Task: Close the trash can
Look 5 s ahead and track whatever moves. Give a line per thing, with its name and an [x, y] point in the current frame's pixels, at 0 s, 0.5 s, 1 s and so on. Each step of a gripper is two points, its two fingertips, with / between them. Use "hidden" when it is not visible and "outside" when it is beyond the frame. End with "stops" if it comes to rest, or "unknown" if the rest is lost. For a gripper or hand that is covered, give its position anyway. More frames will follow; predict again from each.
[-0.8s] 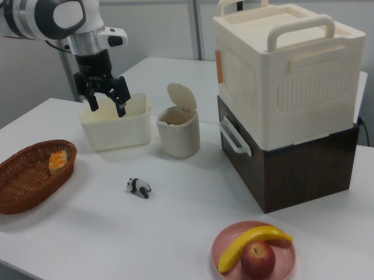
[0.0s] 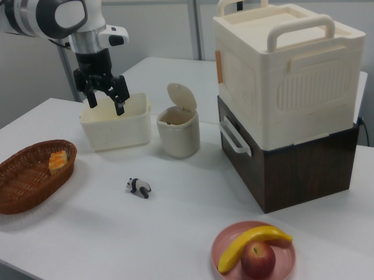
gripper: [121, 114]/[96, 107] [121, 113]/[96, 107] [116, 115]/[104, 112] [116, 107]/[116, 107] [151, 94]/[151, 94] [172, 73]/[172, 73] [189, 71]/[189, 71] [191, 70]/[191, 70] [190, 73]/[190, 73] [187, 77]/[186, 77] [183, 81]/[183, 81]

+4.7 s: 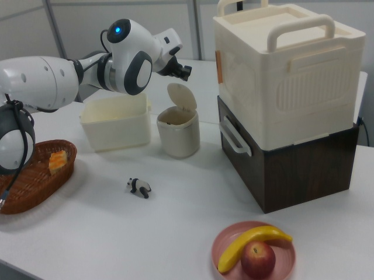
beige trash can lid: [182, 97] [181, 99] [179, 100] [178, 104] [177, 109] [177, 113] stops
gripper: [187, 79]/[187, 79] [182, 84]/[182, 84] [181, 91]/[181, 91] [176, 95]/[176, 95] [175, 107]/[175, 107] [174, 114]/[174, 114] [172, 117]/[172, 117] [172, 120]/[172, 120] [172, 119]/[172, 119] [163, 89]/[162, 89] [130, 109]/[114, 107]

